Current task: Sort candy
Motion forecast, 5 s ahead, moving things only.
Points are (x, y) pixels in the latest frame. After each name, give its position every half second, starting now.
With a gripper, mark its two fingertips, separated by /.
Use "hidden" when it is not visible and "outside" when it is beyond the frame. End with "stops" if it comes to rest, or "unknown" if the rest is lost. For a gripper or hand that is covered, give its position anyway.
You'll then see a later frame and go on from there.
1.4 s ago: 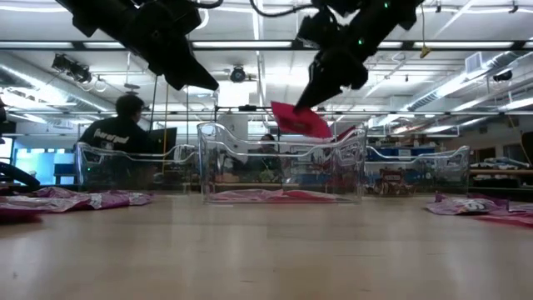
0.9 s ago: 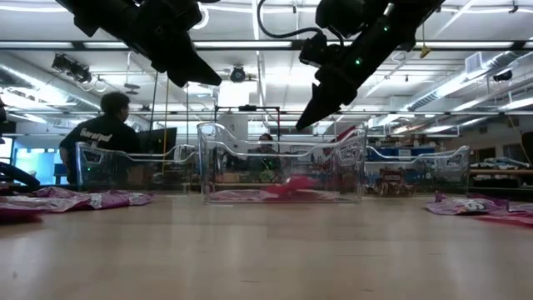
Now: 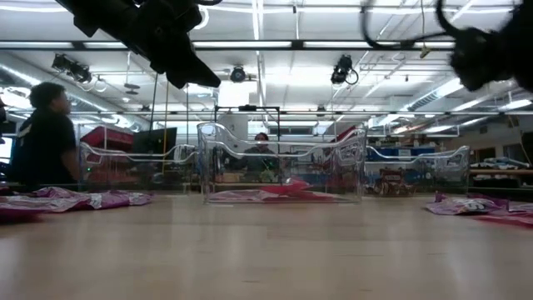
pink candy packet: hidden hidden hidden (495, 120) (429, 143) (364, 166) (298, 189) (302, 190) stops
pink candy packet: (518, 219) (518, 219) (518, 219) (518, 219) (518, 219) (518, 219) (518, 219) (518, 219) (519, 219) (510, 203) (429, 141)
robot's left gripper: (219, 84)/(219, 84) (219, 86)/(219, 86) (217, 90)/(217, 90) (221, 94)/(221, 94) (217, 102)/(217, 102) (215, 100)/(215, 100) (215, 100)/(215, 100) (210, 108)/(210, 108) (211, 107)/(211, 107) (211, 107)/(211, 107) (214, 104)/(214, 104)
robot's right gripper: outside outside outside (483, 123)/(483, 123) (310, 89)/(311, 89) (291, 132)/(291, 132) (287, 149)/(286, 149) (355, 85)/(349, 101) (486, 176)/(499, 181) (531, 221)/outside (382, 123)/(382, 123)

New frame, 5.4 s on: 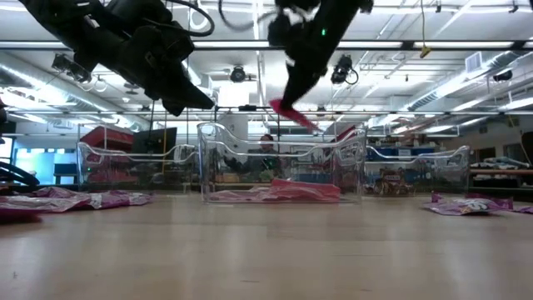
pink candy packet: (296, 116) (304, 187) stops
pink candy packet: (4, 198) (4, 198) (4, 198) (4, 198) (4, 199) (3, 197) (28, 173) (153, 130) (238, 104) (251, 169) (251, 189)
robot's left gripper: (212, 105)/(212, 105) (206, 107)/(205, 107) (146, 106)/(146, 106) (20, 130)/(2, 123) (10, 182)/outside outside outside (143, 119)/(143, 119) (244, 93)/(244, 93) (251, 143)/(251, 142) (243, 133)/(241, 131)
robot's right gripper: (283, 106)/(283, 106) (283, 159)/(283, 158) (302, 102)/(303, 105) (327, 90)/(329, 94) (327, 88)/(328, 93) (327, 88)/(328, 92) (329, 90)/(330, 94) (333, 94)/(334, 96) stops

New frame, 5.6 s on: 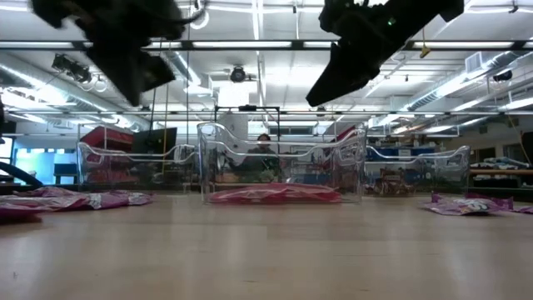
pink candy packet: (35, 203) (35, 203) (32, 205) (35, 195) (107, 146) (216, 84) (254, 137) (258, 181) (260, 189) stops
robot's left gripper: (137, 106)/(137, 106) (29, 167)/(19, 165) (45, 199)/(29, 197) (58, 196)/(50, 195) (103, 130)/(103, 130) (220, 84)/(220, 84) (258, 132)/(258, 132) (245, 130)/(241, 127) (166, 79)/(166, 78) outside outside
robot's right gripper: (309, 100)/(313, 104) (304, 93)/(307, 97) (304, 93)/(307, 97) (304, 93)/(307, 97) (305, 94)/(307, 98) (323, 76)/(325, 81) (348, 77)/(350, 81) (348, 78)/(350, 82) (354, 102)/(356, 104) (348, 96)/(350, 99) (347, 95)/(349, 98)

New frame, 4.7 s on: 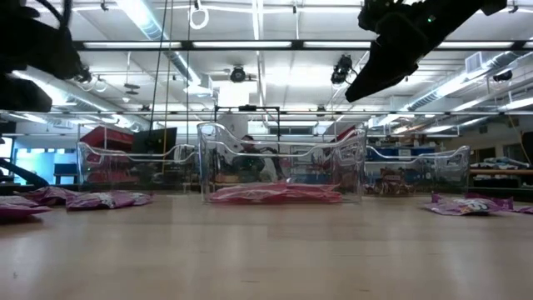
pink candy packet: hidden hidden hidden (62, 122) (245, 102) (282, 164) (297, 188) stops
purple candy packet: (52, 196) (52, 196) (52, 196) (52, 196) (52, 196) (52, 196) (52, 196) (52, 196) (51, 196) (50, 197) (91, 170)
robot's left gripper: outside outside outside (105, 96)/(105, 96) (253, 84)/(253, 84) (267, 117)/(268, 114) (264, 75)/(264, 74) (156, 103)/(156, 103) (90, 147)/(90, 145) (53, 196)/(56, 194) (70, 167)/(71, 167)
robot's right gripper: (348, 96)/(350, 99) (347, 95)/(349, 98) (347, 95)/(349, 98) (346, 94)/(348, 97) (347, 95)/(349, 98) (347, 95)/(349, 99) (348, 94)/(350, 98) (337, 79)/(340, 86) stops

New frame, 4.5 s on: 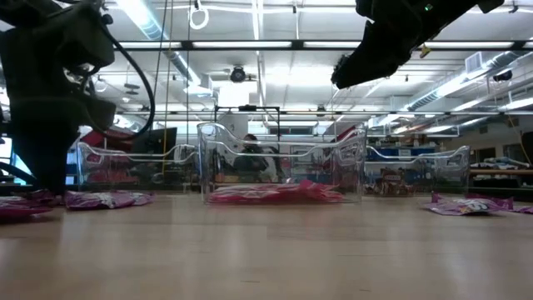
purple candy packet: (50, 197) (91, 170) (132, 143) (154, 152) (162, 184) (164, 190) stops
purple candy packet: (99, 201) (99, 201) (99, 201) (99, 201) (99, 201) (99, 201) (99, 201) (99, 200) (105, 176) (118, 154) (130, 170)
robot's left gripper: (53, 196)/(56, 194) (70, 167)/(71, 167) (146, 112)/(146, 112) (163, 147)/(164, 147) (165, 138)/(168, 137) (151, 116)/(151, 116) (99, 172)/(99, 169) (81, 194)/(76, 191) (79, 202)/(77, 202) (125, 129)/(125, 128) (139, 137)/(139, 137)

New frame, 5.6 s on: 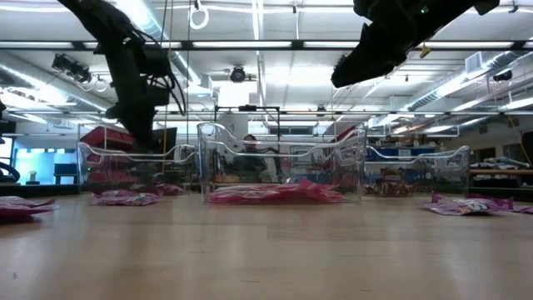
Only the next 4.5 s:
purple candy packet: (129, 200) (129, 200) (129, 200) (130, 200) (131, 200) (132, 200) (132, 200) (135, 195) (136, 168) (148, 129)
robot's left gripper: (143, 145)/(148, 145) (150, 116)/(150, 116) (127, 168)/(122, 166) (117, 200)/(109, 203) (118, 191)/(118, 191) (137, 175)/(130, 176) (159, 178)/(154, 178) (152, 204)/(144, 206) (154, 158)/(154, 158) (157, 134)/(157, 134)

